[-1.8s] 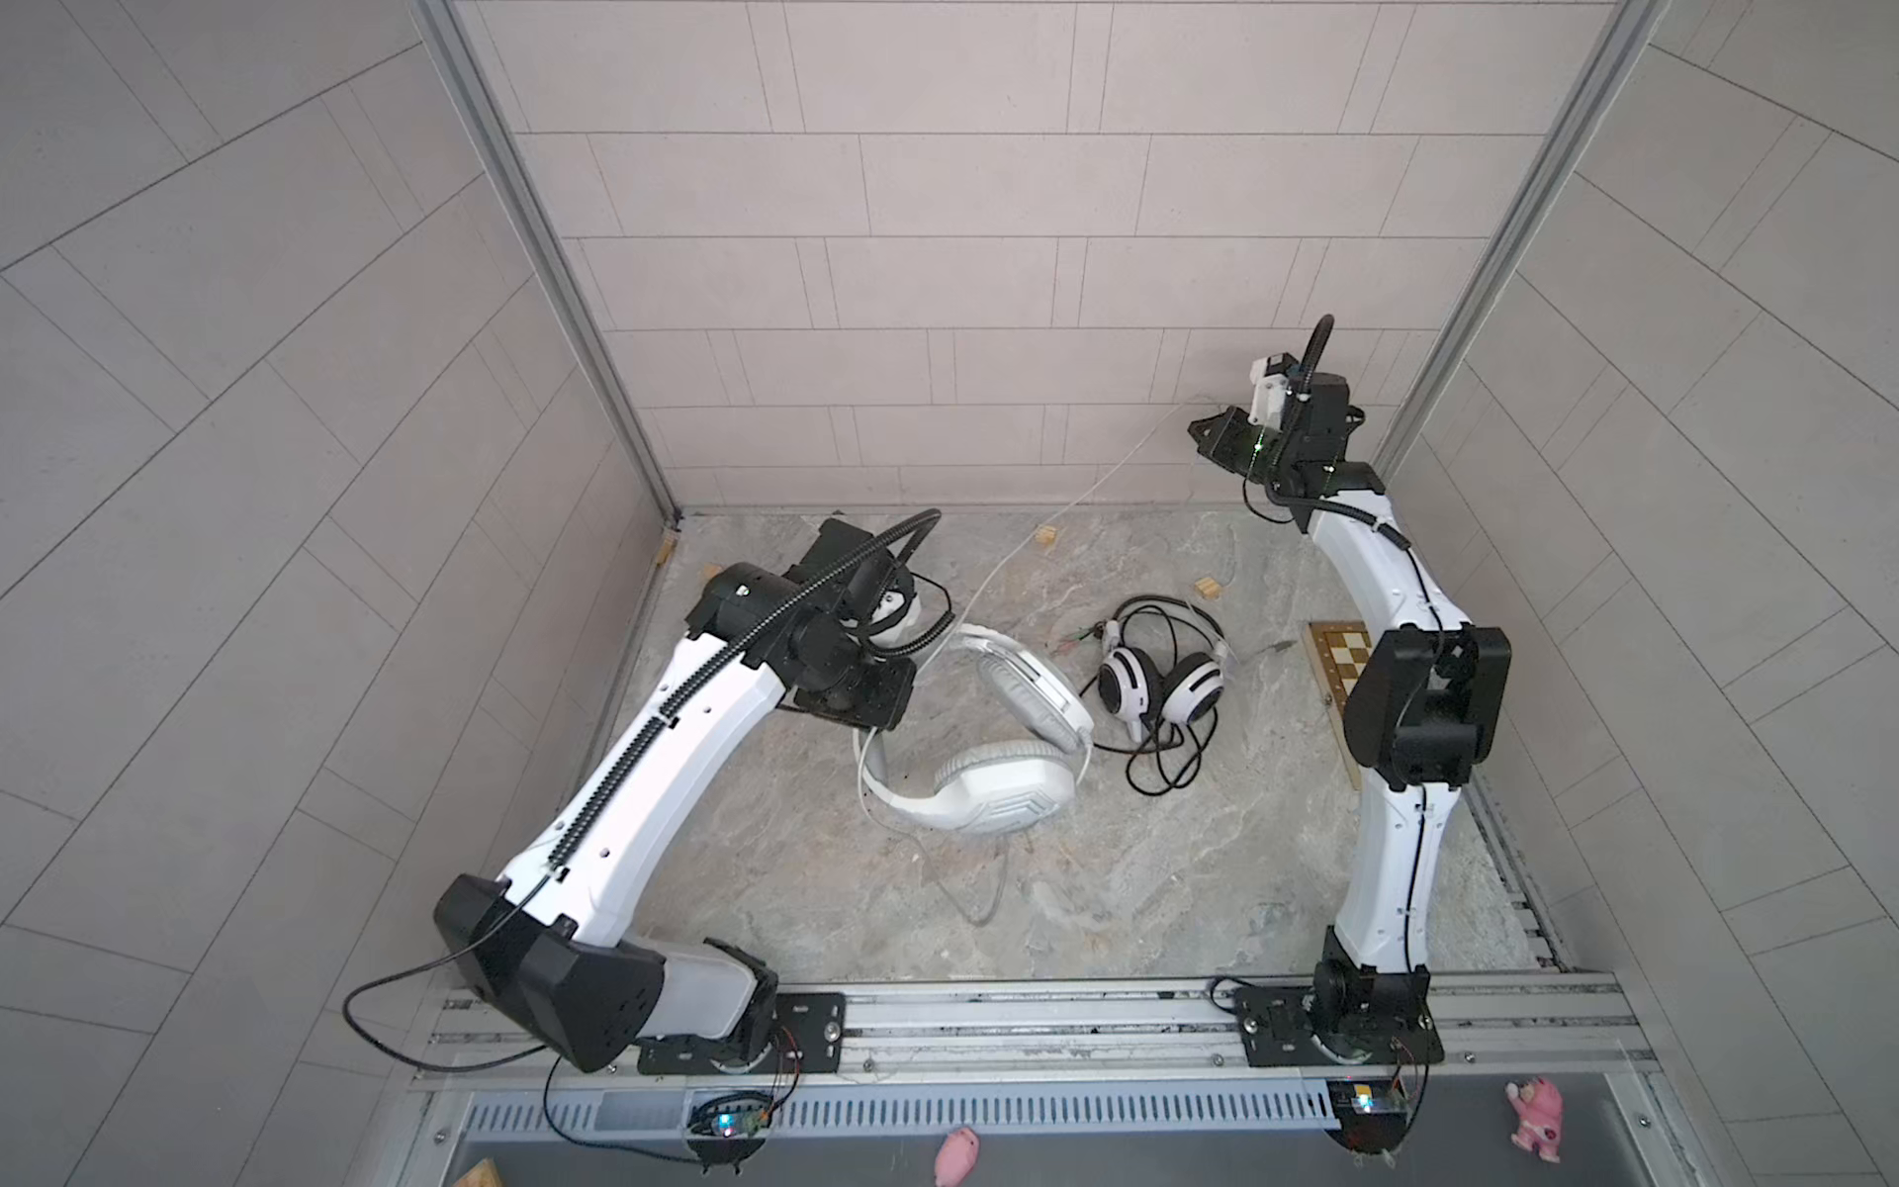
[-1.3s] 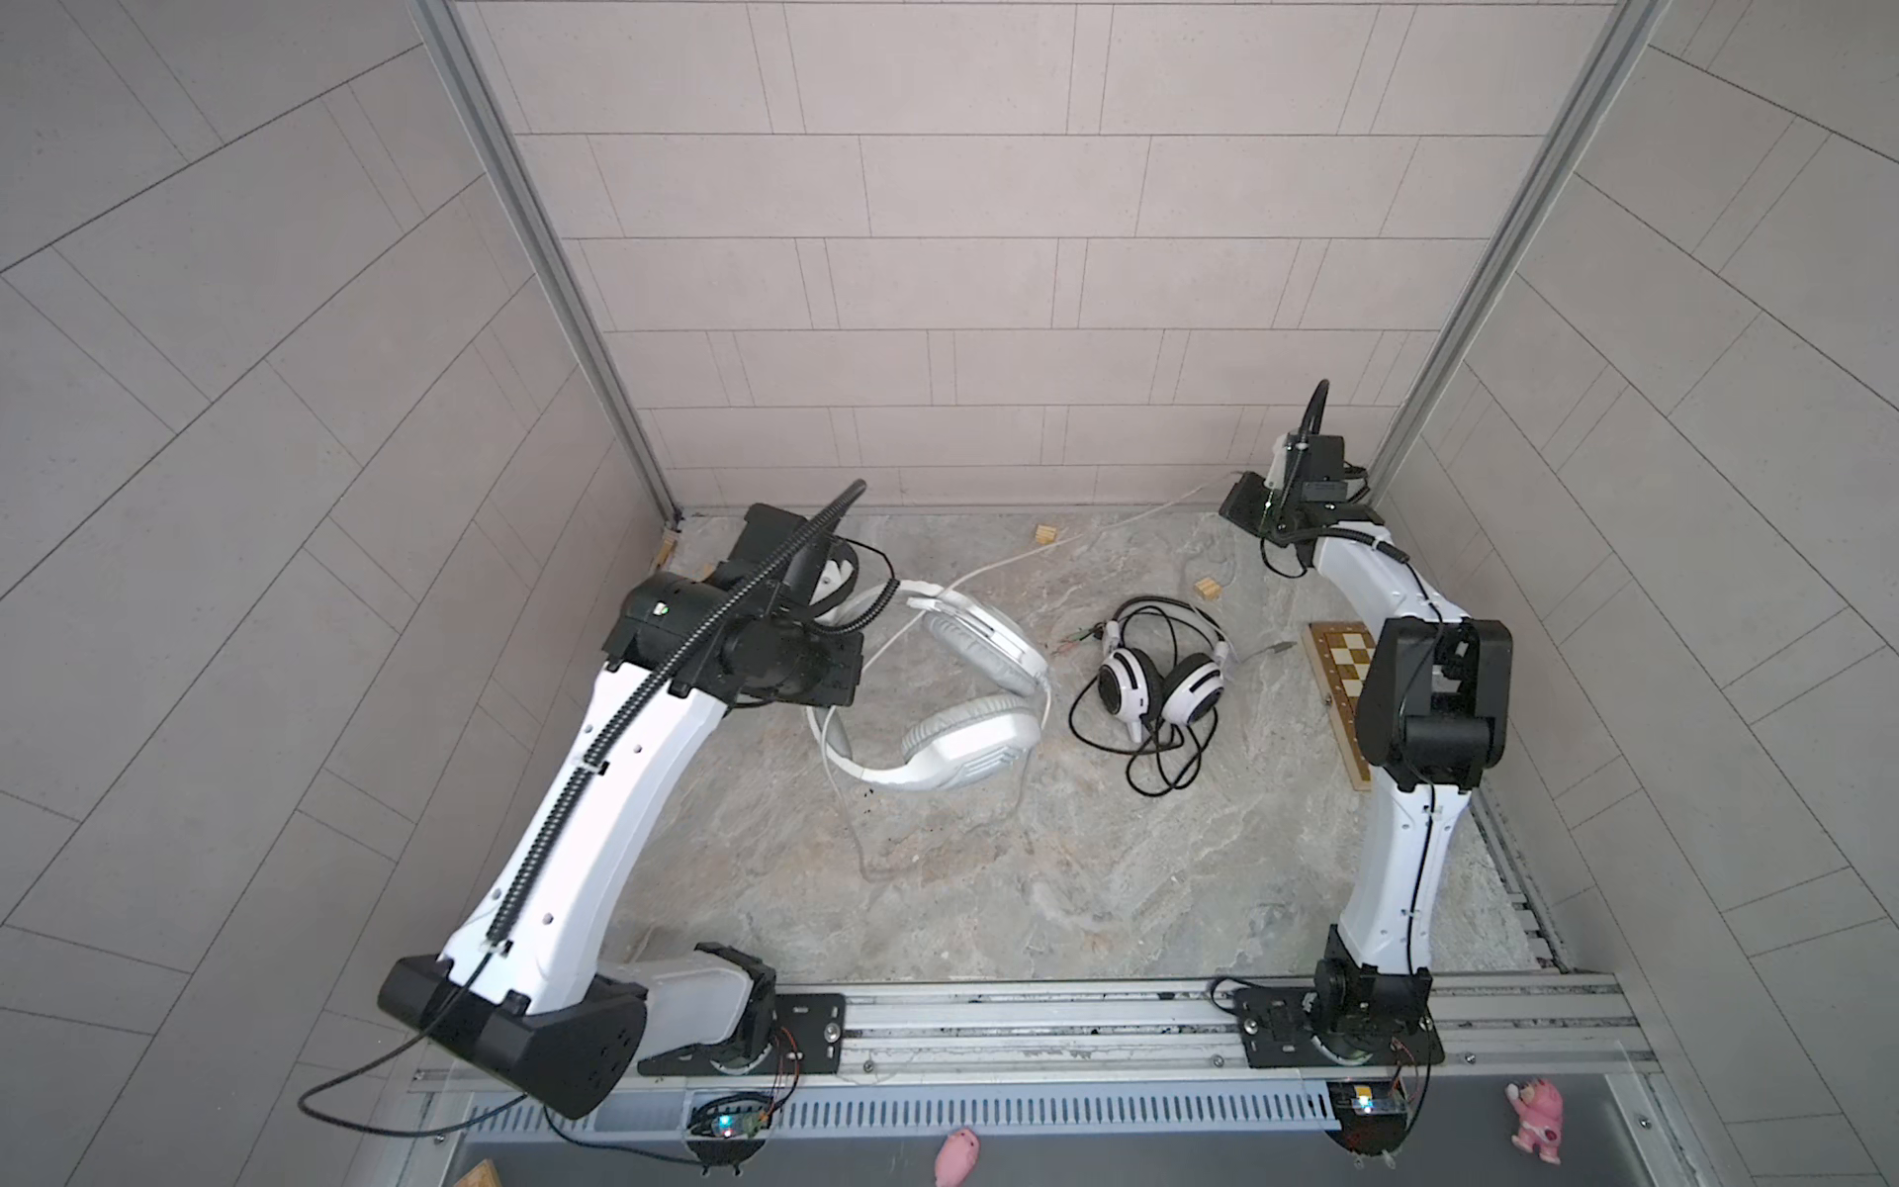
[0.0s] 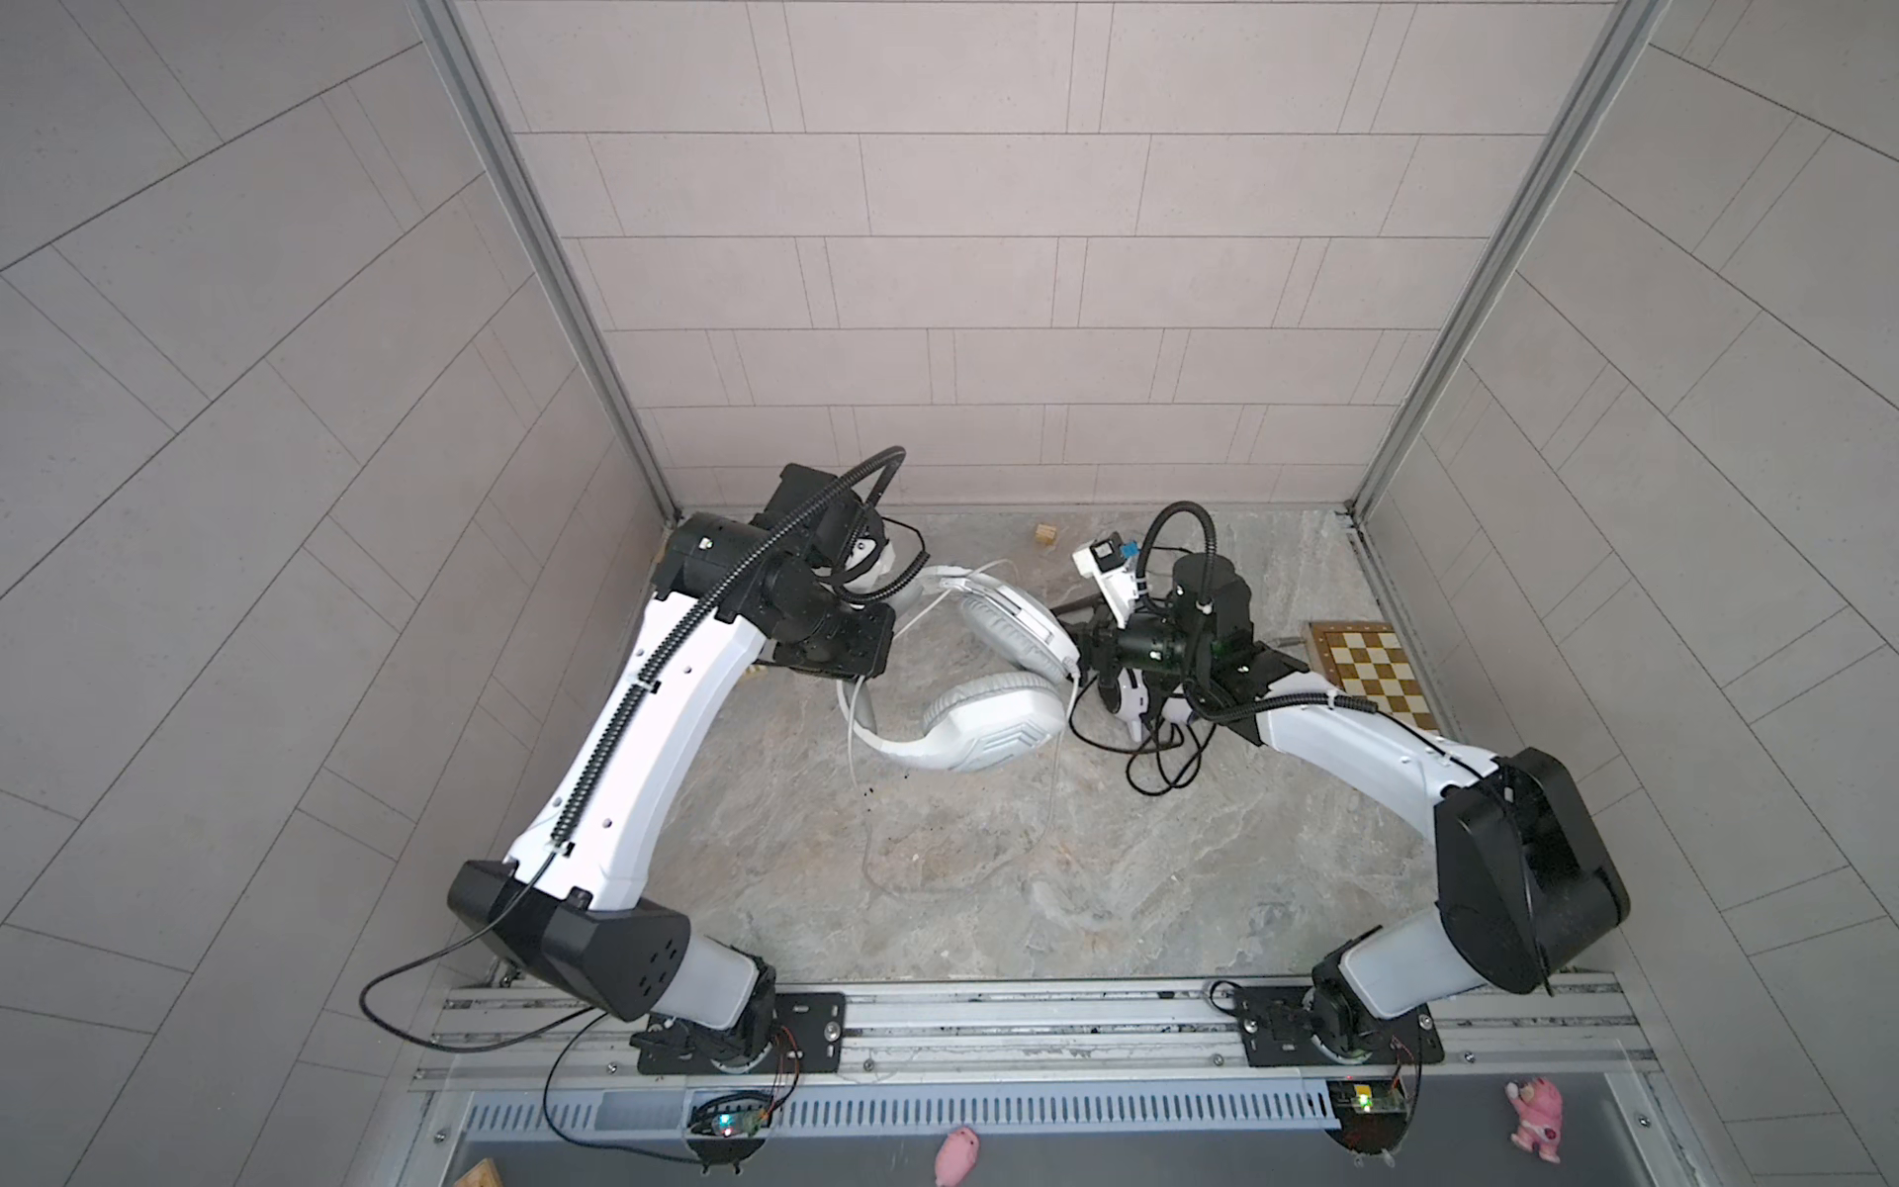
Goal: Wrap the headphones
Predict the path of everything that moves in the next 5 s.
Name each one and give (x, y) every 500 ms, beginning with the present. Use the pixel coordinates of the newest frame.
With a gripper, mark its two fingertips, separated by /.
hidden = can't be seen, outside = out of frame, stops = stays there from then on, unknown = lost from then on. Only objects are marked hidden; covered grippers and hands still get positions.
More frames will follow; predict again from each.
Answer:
white headphones with cable: (967, 671) (967, 677) (977, 700) (985, 722) (982, 730) (973, 731) (973, 693) (966, 617) (937, 537) (943, 580) (986, 677)
left gripper: (860, 677)/(843, 680) (860, 680)/(843, 683) (873, 699)/(855, 702) (884, 719)/(866, 722) (875, 727)/(857, 730) (866, 728)/(848, 731) (864, 690)/(843, 696) (866, 618)/(846, 627) (842, 566)/(824, 575) (859, 601)/(841, 609) (907, 678)/(890, 684)
right gripper: (1053, 608)/(1062, 638) (1027, 593)/(1030, 602) (1039, 503)/(1040, 512) (1058, 419)/(1058, 428) (1161, 426)/(1164, 434) (1168, 491)/(1171, 497) (1158, 554)/(1161, 563) (1117, 596)/(1120, 605) (1080, 649)/(1083, 658) (1097, 661)/(1100, 669) (1078, 601)/(1080, 610)

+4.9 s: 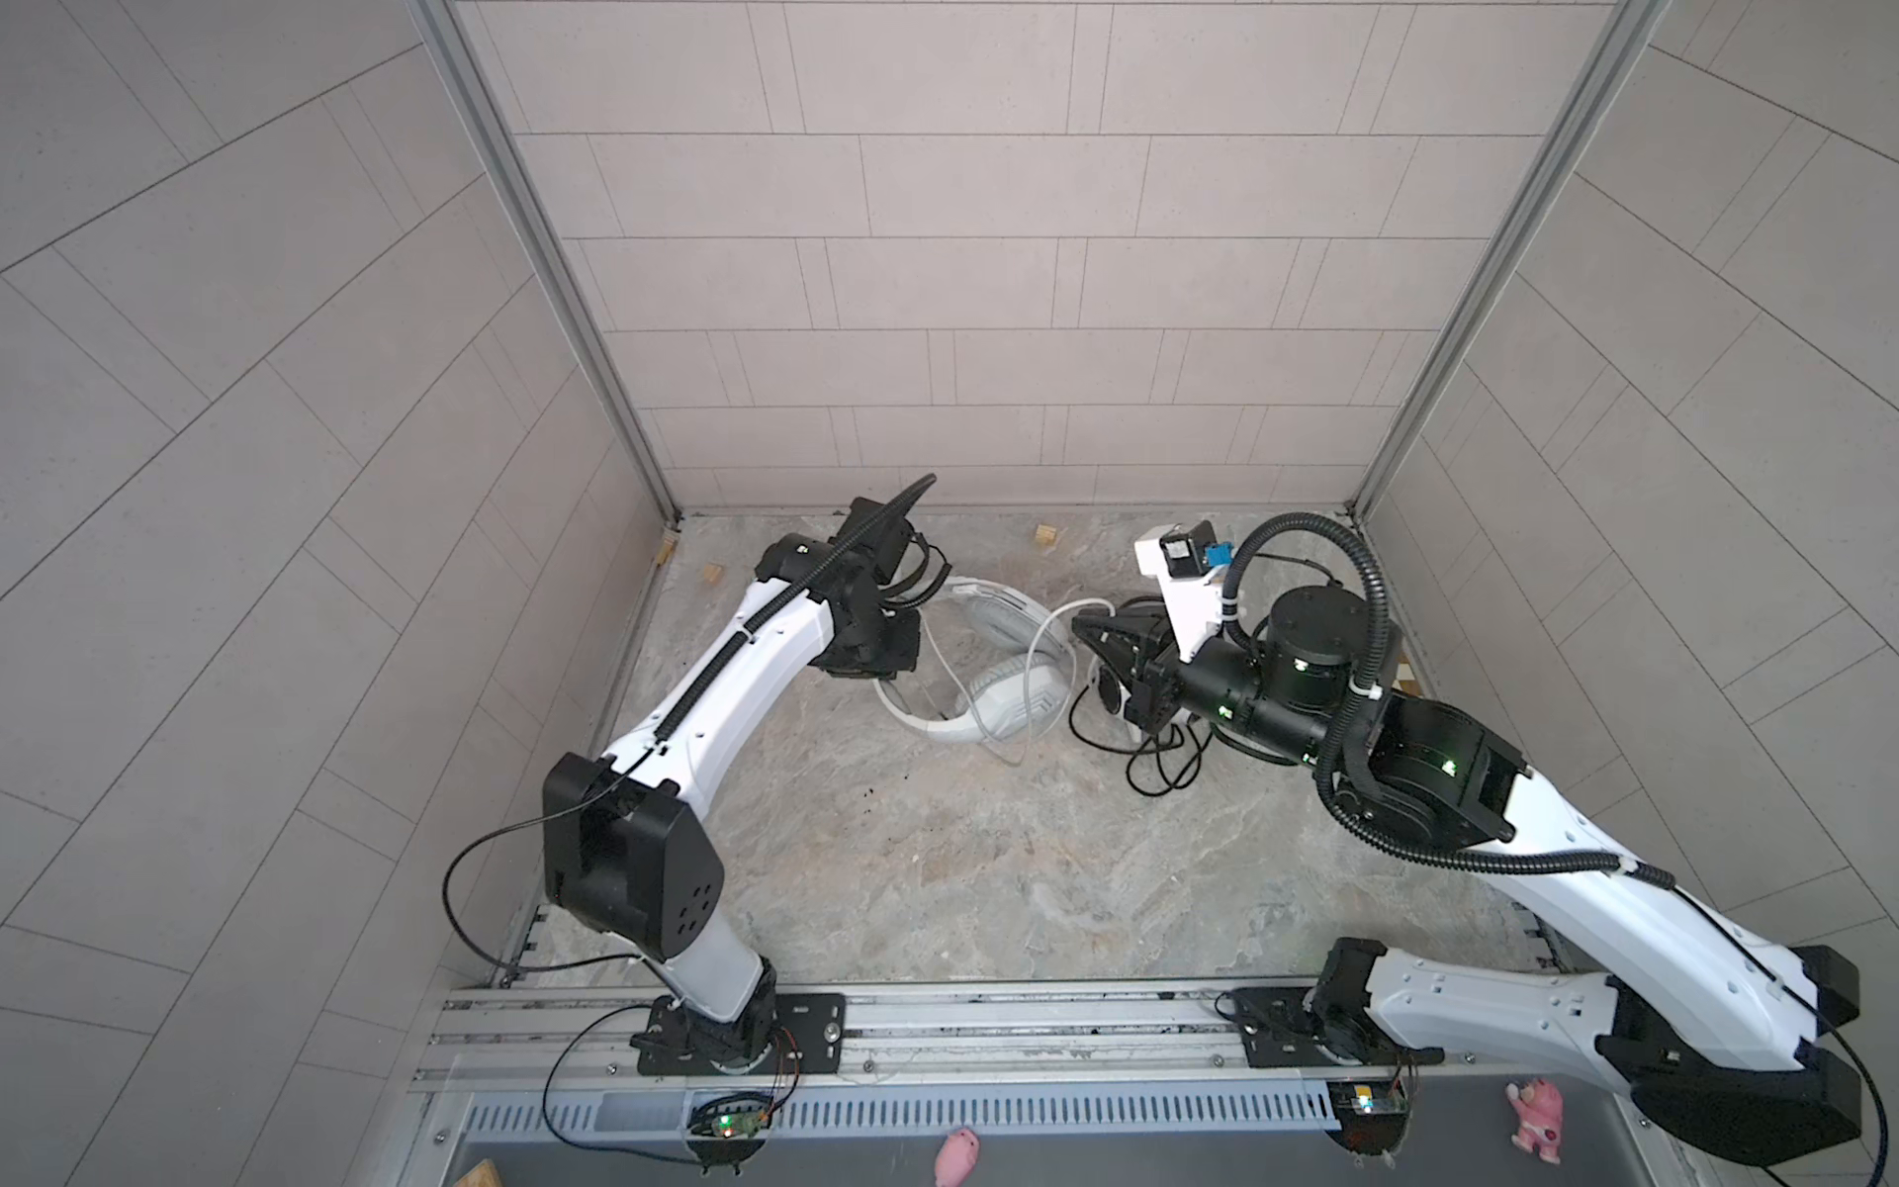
white headphones with cable: (976, 659) (1026, 748) (1024, 766) (996, 768) (971, 737) (946, 684) (922, 631) (924, 599) (934, 572) (935, 555) (908, 500)
left gripper: (899, 665)/(881, 671) (941, 731)/(923, 735) (938, 743)/(920, 743) (938, 721)/(920, 721) (911, 698)/(893, 699) (866, 675)/(849, 677) (822, 652)/(804, 654) (822, 625)/(804, 630) (833, 598)/(815, 604) (840, 576)/(822, 585) (828, 532)/(810, 541)
right gripper: (1071, 620)/(1074, 629) (1103, 524)/(1106, 533) (1097, 531)/(1100, 540) (1076, 620)/(1079, 629) (1076, 655)/(1079, 669) (1089, 654)/(1092, 677) (1101, 653)/(1104, 684) (1080, 666)/(1067, 702) (1050, 681)/(1018, 723) (1050, 671)/(1024, 703) (1039, 694)/(1027, 712)

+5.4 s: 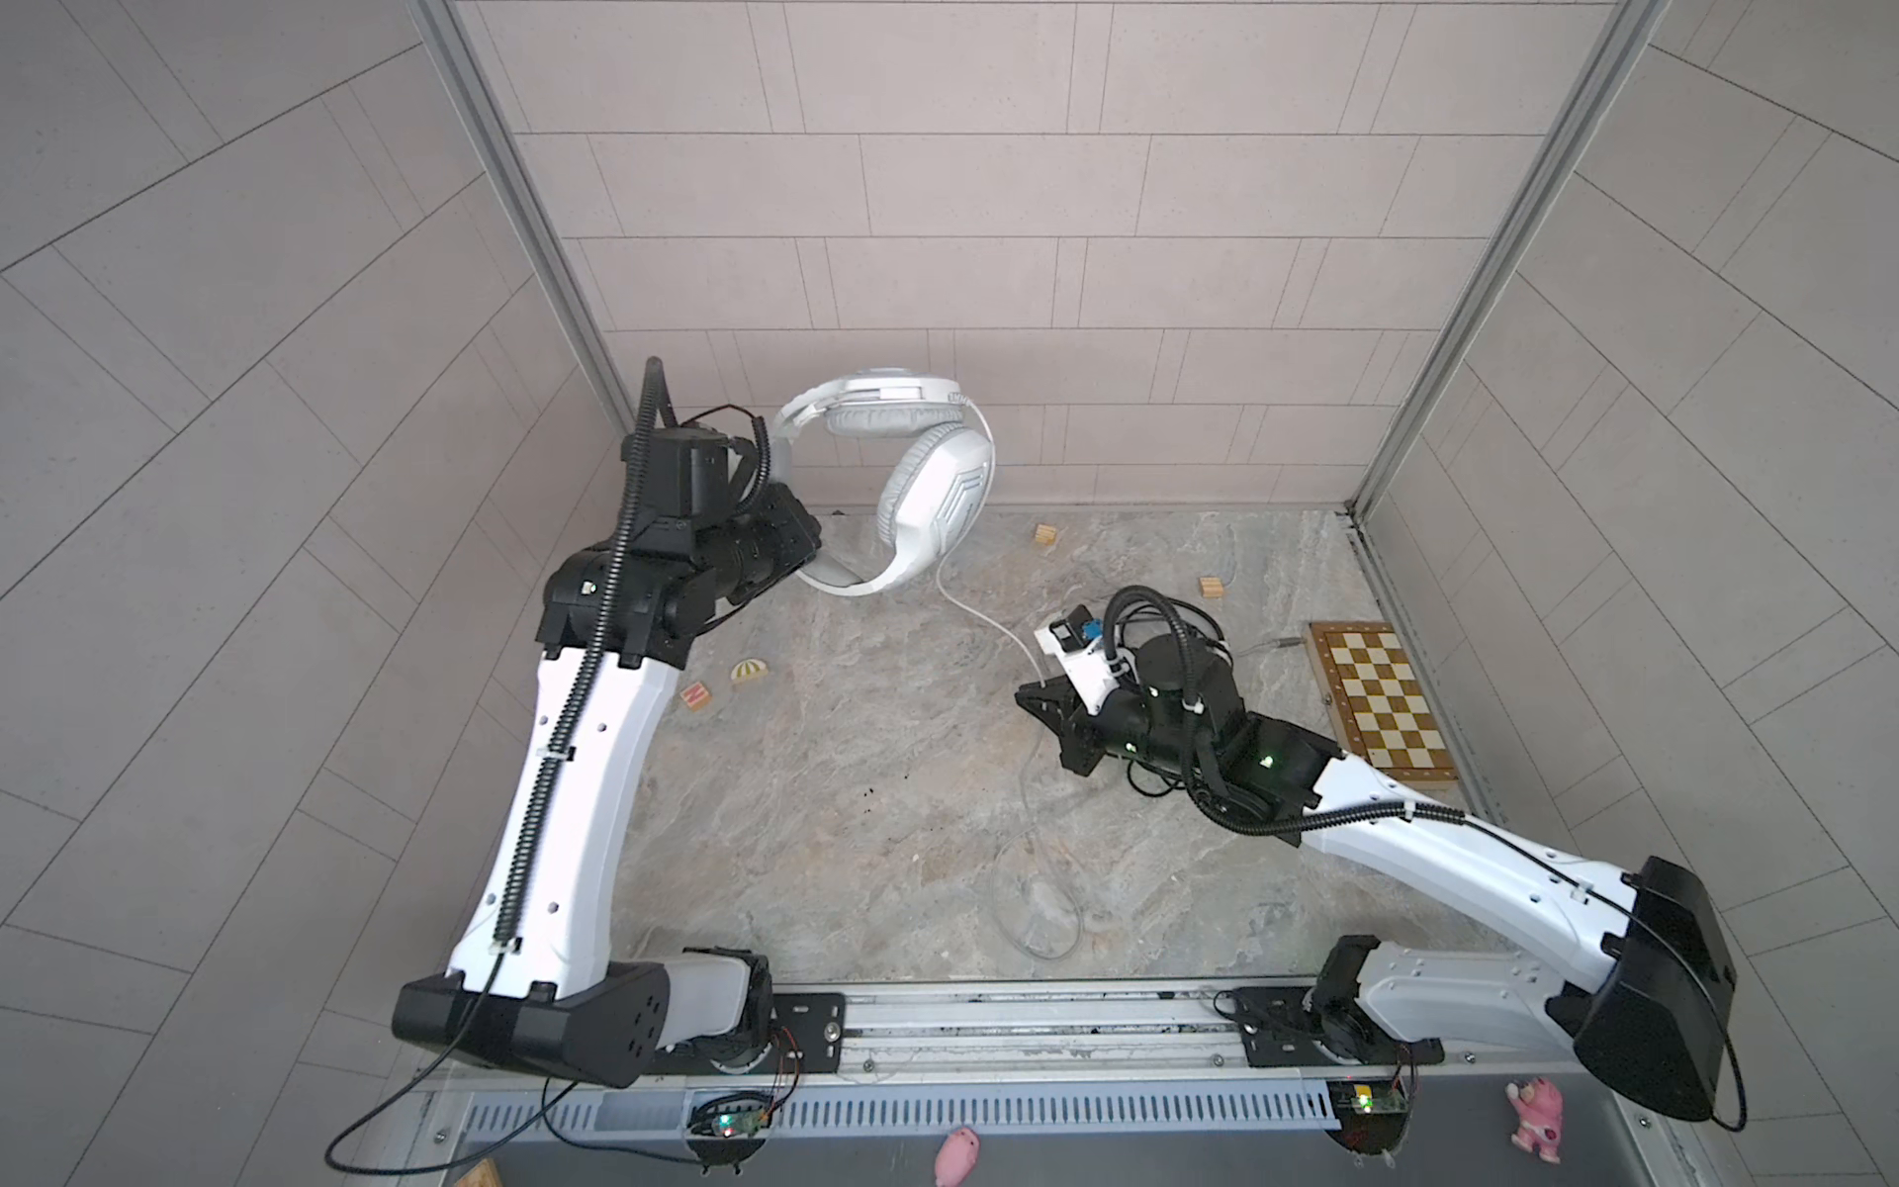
white headphones with cable: (893, 481) (917, 522) (961, 638) (980, 686) (998, 741) (1015, 765) (1028, 739) (1039, 676) (1020, 601) (953, 539) (941, 562)
left gripper: (816, 537)/(798, 546) (837, 567)/(819, 576) (887, 653)/(869, 659) (885, 697)/(868, 700) (903, 731)/(885, 734) (915, 748)/(897, 751) (922, 730)/(905, 734) (938, 674)/(921, 680) (925, 601)/(907, 610) (865, 573)/(848, 582) (863, 601)/(845, 607)
right gripper: (1018, 691)/(1015, 697) (1024, 685)/(1021, 694) (1032, 680)/(1030, 688) (1063, 607)/(1060, 615) (1068, 582)/(1065, 591) (1060, 587)/(1057, 596) (1053, 612)/(1050, 621) (1025, 634)/(1023, 643) (973, 680)/(973, 689) (973, 737)/(970, 746) (973, 755)/(970, 764)

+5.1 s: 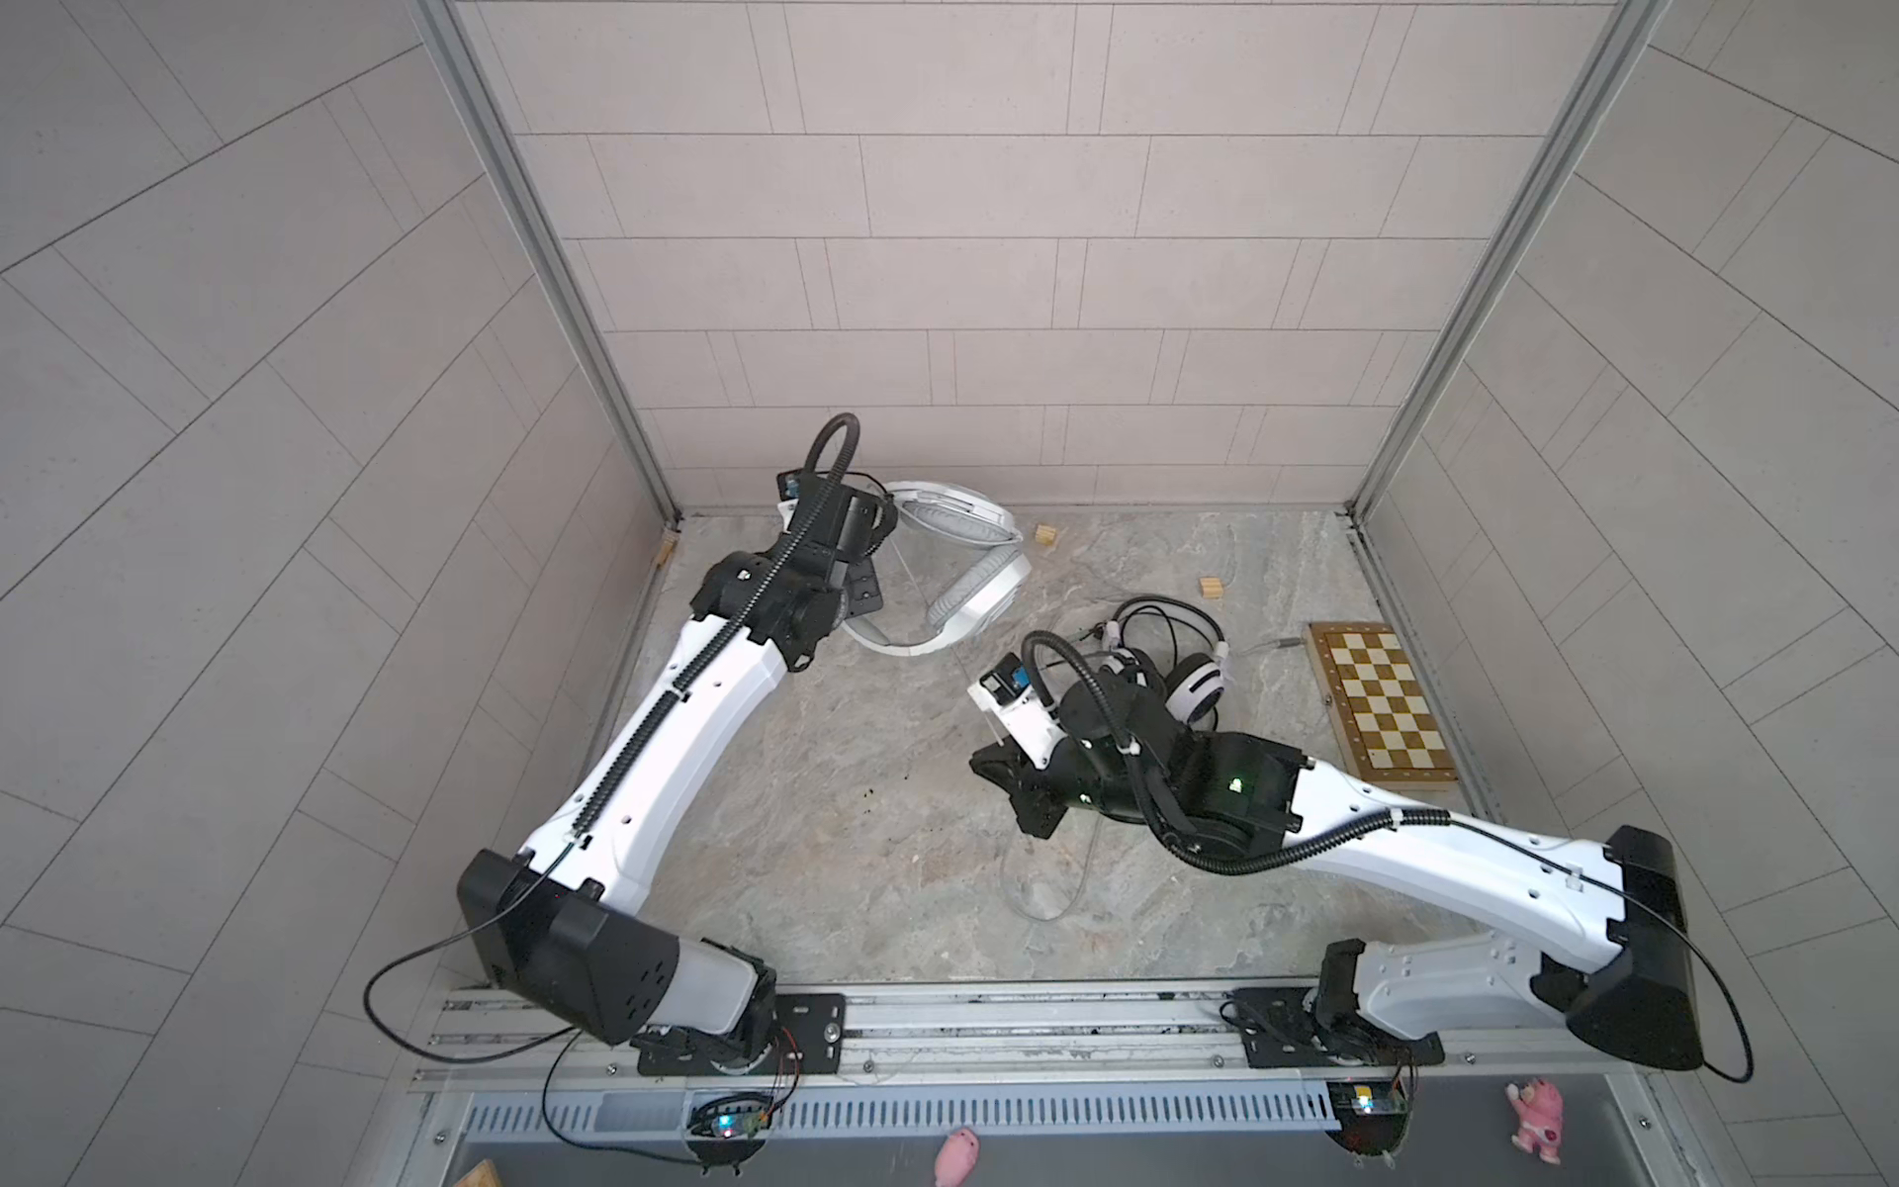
white headphones with cable: (941, 567) (976, 647) (993, 685) (1009, 724) (1021, 748) (1021, 754) (1053, 688) (971, 557) (921, 500) (893, 493) (953, 561)
left gripper: (863, 605)/(846, 611) (905, 674)/(887, 677) (911, 703)/(893, 706) (917, 733)/(899, 736) (926, 754)/(908, 757) (929, 754)/(911, 757) (946, 674)/(929, 683) (877, 580)/(859, 589) (838, 543)/(820, 552) (819, 543)/(801, 552) (881, 593)/(863, 602)
right gripper: (973, 757)/(970, 766) (1027, 688)/(1024, 697) (1044, 671)/(1042, 680) (1062, 653)/(1059, 662) (1047, 608)/(1044, 617) (1044, 626)/(1041, 635) (991, 644)/(991, 653) (981, 712)/(981, 721) (1004, 747)/(1003, 756) (1050, 760)/(1047, 769) (1062, 730)/(1059, 739)

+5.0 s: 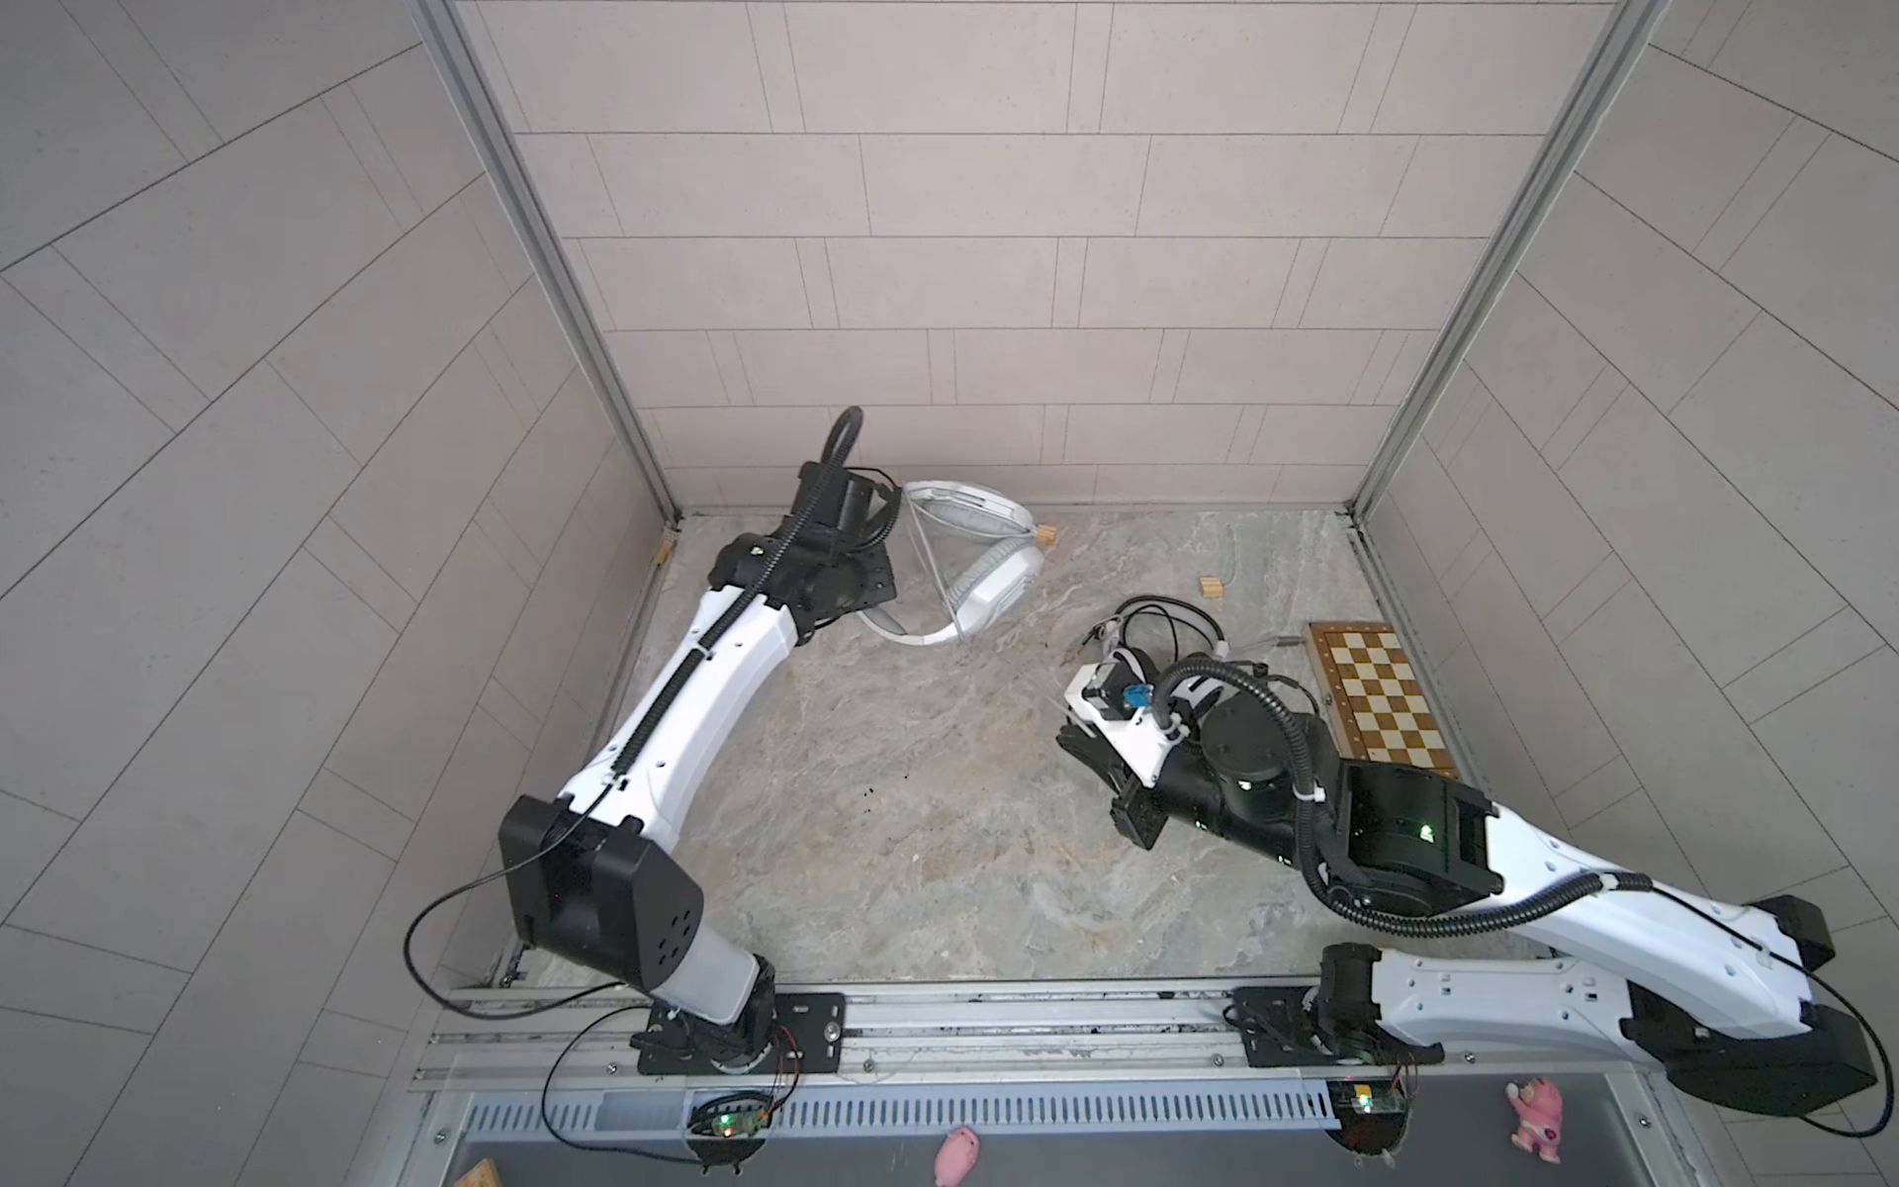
white headphones with cable: (953, 561) (1032, 718) (1049, 740) (1062, 760) (1062, 774) (1071, 783) (1074, 751) (1119, 695) (1095, 665) (1027, 579) (1029, 585)
left gripper: (881, 593)/(863, 602) (941, 730)/(923, 733) (957, 746)/(939, 749) (969, 762)/(952, 765) (964, 772)/(946, 774) (964, 780)/(946, 783) (961, 760)/(944, 763) (1003, 683)/(982, 692) (994, 626)/(973, 635) (953, 570)/(935, 582) (957, 576)/(939, 588)
right gripper: (1062, 730)/(1059, 739) (1113, 641)/(1110, 650) (1085, 649)/(1082, 658) (1069, 647)/(1066, 656) (1101, 605)/(1098, 614) (1080, 617)/(1077, 626) (1024, 620)/(1024, 629) (1024, 614)/(1024, 623) (994, 620)/(994, 635) (1059, 688)/(1038, 718) (1038, 604)/(1032, 640)

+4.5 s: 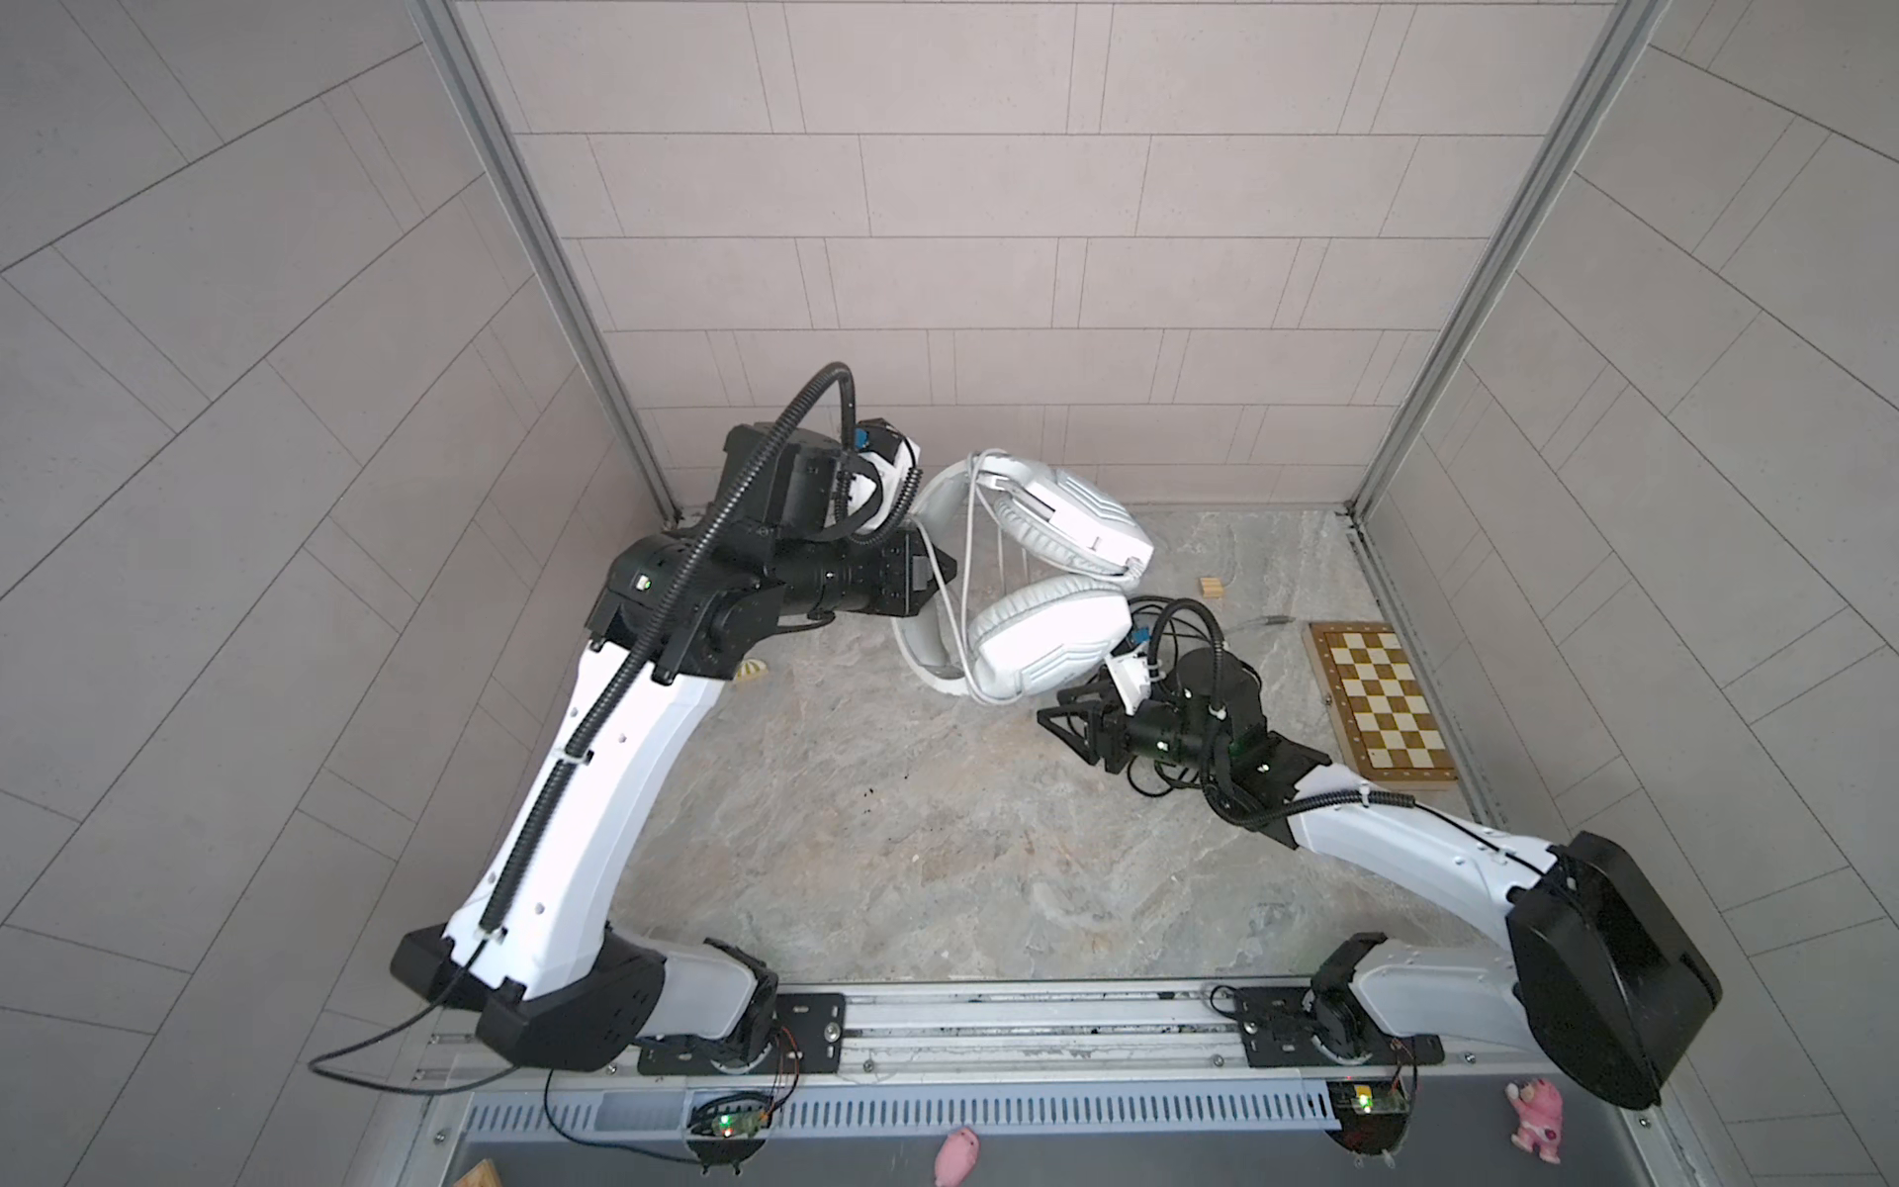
white headphones with cable: (1027, 579) (1029, 585) (1030, 590) (1018, 633) (997, 688) (991, 680) (982, 593) (988, 519) (975, 547) (975, 607) (957, 650)
small wooden block: (1208, 585) (1208, 585) (1208, 585) hidden hidden hidden (1208, 585) (1208, 579) (1181, 549) (1181, 549) hidden
left gripper: (953, 570)/(935, 582) (957, 576)/(939, 588) (956, 581)/(938, 593) (946, 629)/(928, 641) (923, 685)/(905, 697) (920, 677)/(902, 688) (887, 614)/(869, 623) (902, 552)/(884, 561) (895, 588)/(877, 595) (895, 643)/(877, 649) (877, 677)/(859, 680)
right gripper: (1059, 688)/(1039, 718) (1038, 604)/(1032, 640) (1027, 574)/(1027, 597) (1024, 531)/(1024, 541) (1074, 466)/(1074, 475) (1065, 534)/(1068, 543) (1021, 680)/(1021, 688) (961, 712)/(961, 721) (986, 718)/(983, 727) (1030, 677)/(1028, 686) (1065, 643)/(1066, 656)

